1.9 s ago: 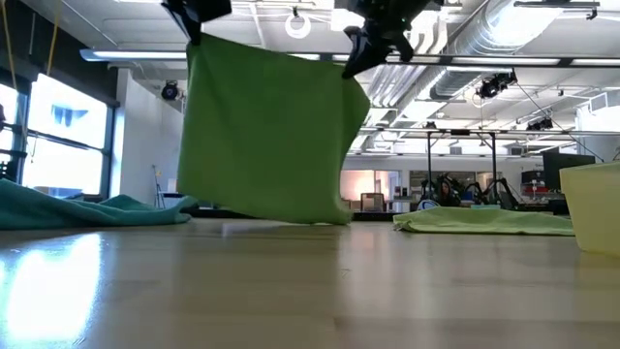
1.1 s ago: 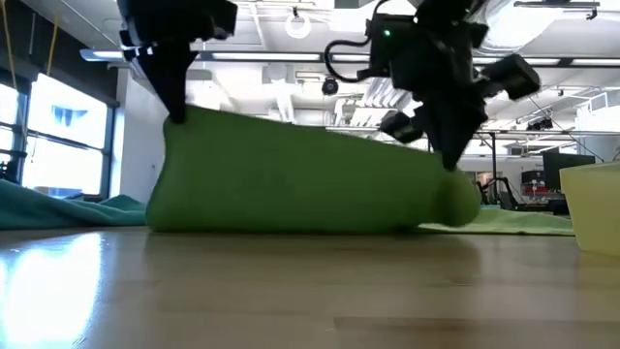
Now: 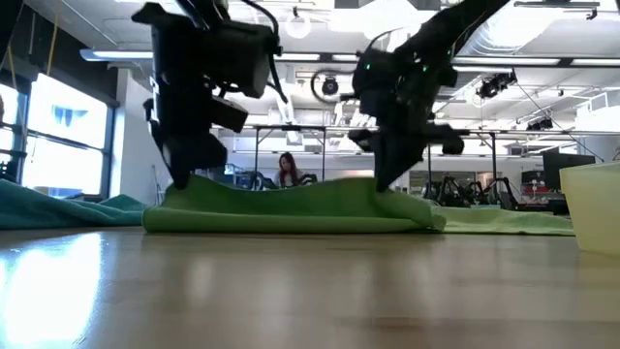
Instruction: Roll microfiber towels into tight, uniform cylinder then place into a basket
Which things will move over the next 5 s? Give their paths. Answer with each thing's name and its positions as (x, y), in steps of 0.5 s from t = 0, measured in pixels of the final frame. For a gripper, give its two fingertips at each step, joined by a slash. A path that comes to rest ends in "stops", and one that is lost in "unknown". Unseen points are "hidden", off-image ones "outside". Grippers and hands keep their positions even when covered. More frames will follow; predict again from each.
green microfiber towel: (293, 207) (289, 210) (287, 210) (286, 209) (284, 208) (283, 208) (283, 208) (285, 219) (285, 219) (281, 221) (262, 225)
robot's left gripper: (182, 186)/(182, 187) (191, 188)/(191, 188) (191, 189)/(191, 189) (191, 185)/(191, 185) (183, 182)/(184, 182) (187, 182)/(187, 182) (186, 182)/(187, 183) (188, 172)/(194, 180) (179, 188)/(183, 194) (171, 226)/(175, 231) (126, 237)/(134, 237)
robot's right gripper: (378, 192)/(378, 192) (377, 207)/(377, 207) (360, 194)/(360, 194) (353, 190)/(353, 190) (344, 185)/(344, 185) (346, 186)/(346, 186) (348, 187)/(346, 186) (363, 188)/(357, 180) (380, 201)/(375, 196) (387, 204)/(382, 202) (372, 199)/(368, 198)

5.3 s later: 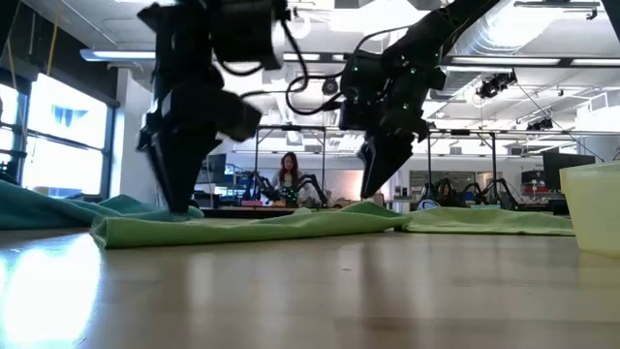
green microfiber towel: (250, 227) (243, 229) (237, 231) (232, 233) (232, 233) (229, 234) (221, 236) (220, 238) (225, 238) (234, 238) (244, 237)
robot's left gripper: (179, 209)/(183, 209) (167, 219)/(169, 221) (137, 241)/(141, 239) (203, 216)/(203, 214) (196, 224)/(197, 224) (188, 238)/(188, 237) (184, 239)/(184, 237) (187, 239)/(187, 237) (199, 236)/(200, 233) (228, 219)/(226, 216) (216, 218)/(210, 217)
robot's right gripper: (368, 193)/(363, 196) (368, 227)/(364, 225) (363, 222)/(359, 219) (339, 197)/(337, 196) (333, 207)/(333, 206) (334, 213)/(336, 211) (319, 187)/(322, 189) (307, 215)/(311, 214) (315, 218)/(319, 215) (329, 208)/(333, 209) (334, 225)/(338, 221)

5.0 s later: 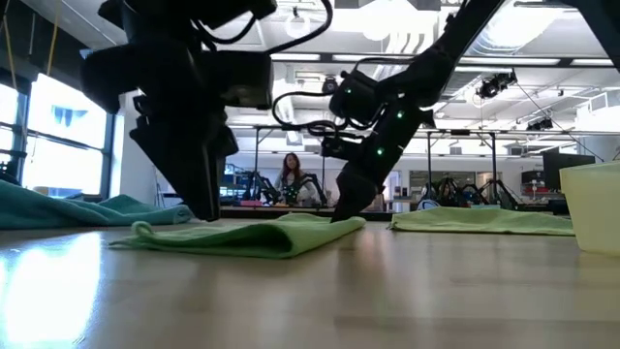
green microfiber towel: (244, 237) (252, 235) (257, 234) (271, 233) (294, 230) stops
robot's left gripper: (216, 218)/(210, 217) (232, 213)/(227, 214) (224, 219)/(222, 220) (216, 219)/(212, 220) (230, 213)/(219, 218) (241, 208)/(223, 217) (233, 224)/(198, 242) (251, 234)/(219, 254) (240, 240)/(223, 253) (239, 240)/(232, 247) (240, 239)/(233, 246)
robot's right gripper: (334, 225)/(338, 221) (329, 201)/(330, 197) (330, 214)/(333, 212) (336, 224)/(338, 218) (355, 196)/(349, 193) (419, 215)/(404, 213) (389, 206)/(373, 199) (399, 226)/(376, 219) (408, 240)/(386, 232) (382, 224)/(359, 209) (387, 244)/(354, 226)

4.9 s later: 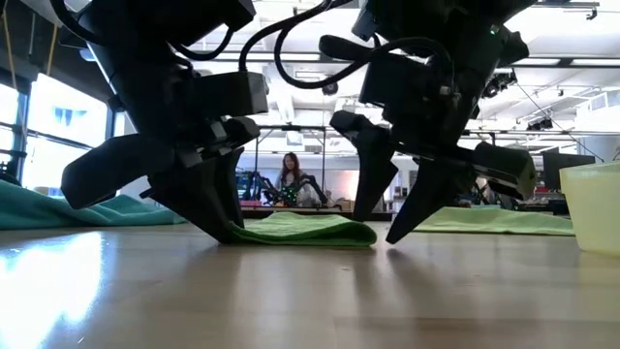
green microfiber towel: (297, 230) (298, 230) (300, 229) (308, 222) (308, 224) (306, 222) (304, 220) (302, 220) (298, 221) (299, 225) (299, 230)
robot's left gripper: (240, 239)/(232, 247) (235, 239)/(229, 247) (237, 235)/(231, 241) (255, 211)/(253, 212) (242, 221)/(226, 226) (244, 255)/(229, 268) (230, 246)/(229, 247) (237, 228)/(238, 228) (237, 208)/(238, 208) (235, 219)/(236, 219) (233, 232)/(236, 233)
robot's right gripper: (389, 239)/(358, 222) (384, 262)/(366, 253) (379, 240)/(379, 240) (385, 186)/(385, 186) (382, 188)/(382, 188) (381, 186)/(381, 186) (389, 182)/(389, 182) (374, 197)/(374, 197) (378, 225)/(378, 225) (376, 227)/(376, 227) (391, 226)/(380, 229)

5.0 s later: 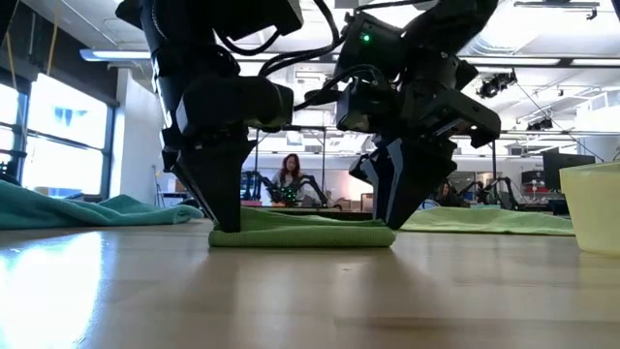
robot's left gripper: (233, 232)/(236, 233) (233, 232)/(237, 232) (228, 233)/(232, 233) (228, 233)/(232, 233) (228, 233)/(232, 233) (226, 233)/(230, 234) (221, 219)/(223, 220) (235, 185)/(233, 185) (247, 207)/(240, 216) (231, 236)/(226, 250) (223, 246)/(223, 247)
robot's right gripper: (391, 226)/(380, 229) (407, 205)/(393, 206) (385, 218)/(370, 215) (388, 231)/(370, 225) (390, 231)/(365, 223) (381, 241)/(356, 232) (380, 255)/(361, 247) (380, 256)/(362, 248) (379, 256)/(361, 249) (377, 255)/(361, 249) (375, 249)/(374, 249)

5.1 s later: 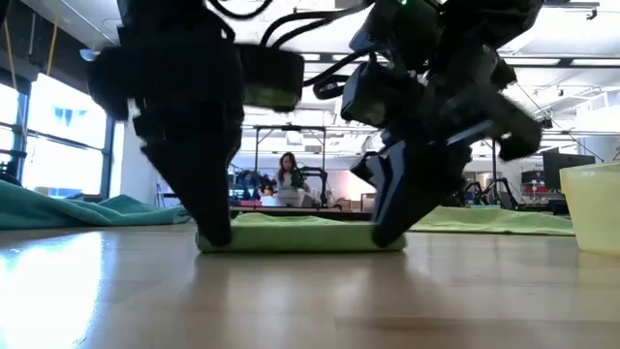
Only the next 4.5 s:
green microfiber towel: (300, 235) (304, 224) (301, 230) (306, 226) (308, 225) (309, 224) (311, 223) (310, 230) (316, 229) (324, 226)
robot's left gripper: (225, 235)/(224, 235) (226, 234)/(226, 234) (229, 243)/(229, 243) (230, 244)/(230, 244) (232, 244)/(232, 244) (230, 245)/(230, 245) (226, 243)/(226, 243) (232, 236)/(232, 236) (239, 246)/(239, 246) (239, 247)/(239, 247)
robot's right gripper: (382, 243)/(381, 243) (368, 225)/(368, 225) (379, 224)/(370, 223) (391, 183)/(371, 182) (373, 207)/(355, 196) (381, 220)/(366, 210) (398, 219)/(397, 219) (400, 249)/(399, 249) (445, 229)/(429, 234) (419, 188)/(393, 180)

